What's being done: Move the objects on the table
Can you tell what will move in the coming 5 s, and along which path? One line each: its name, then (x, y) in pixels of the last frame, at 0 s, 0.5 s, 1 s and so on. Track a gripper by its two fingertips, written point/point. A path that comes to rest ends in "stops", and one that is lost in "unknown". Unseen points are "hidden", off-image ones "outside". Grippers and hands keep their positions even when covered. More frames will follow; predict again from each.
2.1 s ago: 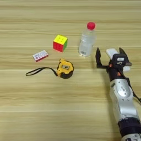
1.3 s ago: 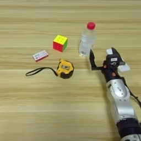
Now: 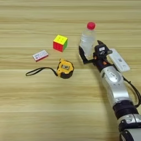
clear water bottle with red cap: (87, 40) (87, 40) (87, 40) (87, 40) (89, 44) (92, 51) (93, 57) (94, 60) stops
black two-finger gripper: (79, 46)/(98, 40) (78, 43)/(96, 38) (78, 42)/(94, 39) (79, 42)/(93, 40) (82, 45)/(96, 43) (84, 51)/(99, 50) (85, 57)/(101, 56) (86, 60)/(103, 60) (86, 65)/(103, 63) (83, 70)/(102, 66) (83, 66)/(104, 62)

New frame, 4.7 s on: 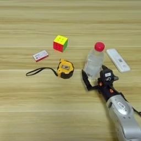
black two-finger gripper: (82, 69)/(102, 65) (83, 65)/(104, 60) (84, 60)/(106, 55) (85, 55)/(108, 49) (87, 57)/(110, 51) (98, 69)/(121, 65) (108, 69)/(131, 66) (112, 68)/(134, 67) (112, 68)/(134, 68) (112, 66)/(133, 67) (113, 64)/(132, 64)

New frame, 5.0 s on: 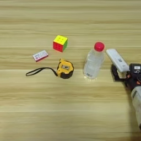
white remote control: (118, 60) (119, 60) (119, 59) (117, 59) (112, 58) (105, 57) (100, 55) (99, 55) stops
black two-finger gripper: (113, 64)/(132, 64) (114, 64)/(130, 64) (115, 63)/(129, 63) (113, 63)/(125, 63) (109, 63)/(120, 62) (103, 63)/(113, 60) (97, 62)/(110, 58) (100, 65)/(117, 62) (102, 72)/(123, 70) (99, 76)/(120, 72) (94, 75)/(115, 70)

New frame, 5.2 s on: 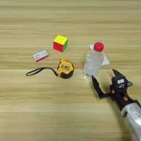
clear water bottle with red cap: (93, 62) (93, 62) (93, 62) (93, 62) (93, 62) (93, 61) (98, 59) (125, 56) (132, 59) stops
black two-finger gripper: (92, 75)/(113, 69) (85, 74)/(105, 66) (83, 69)/(103, 62) (81, 67)/(102, 60) (81, 66)/(101, 61) (83, 65)/(101, 62) (88, 62)/(106, 61) (113, 57)/(132, 59) (122, 59)/(140, 61) (120, 61)/(140, 62) (118, 63)/(140, 63)

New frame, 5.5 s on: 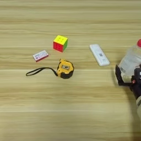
black two-finger gripper: (117, 65)/(140, 64) (114, 73)/(137, 72) (100, 83)/(120, 77) (89, 81)/(108, 73) (79, 79)/(96, 69) (69, 77)/(85, 64) (66, 76)/(82, 63) (64, 75)/(79, 61) (61, 75)/(76, 62) (59, 76)/(73, 62) (57, 75)/(71, 61)

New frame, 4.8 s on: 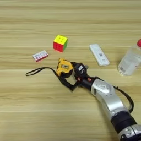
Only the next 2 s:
yellow and black tape measure: (65, 68) (65, 67) (74, 65) (84, 62) (87, 61)
black two-finger gripper: (57, 76)/(71, 62) (57, 73)/(71, 61) (65, 69)/(80, 59) (75, 65)/(92, 58) (78, 63)/(95, 58)

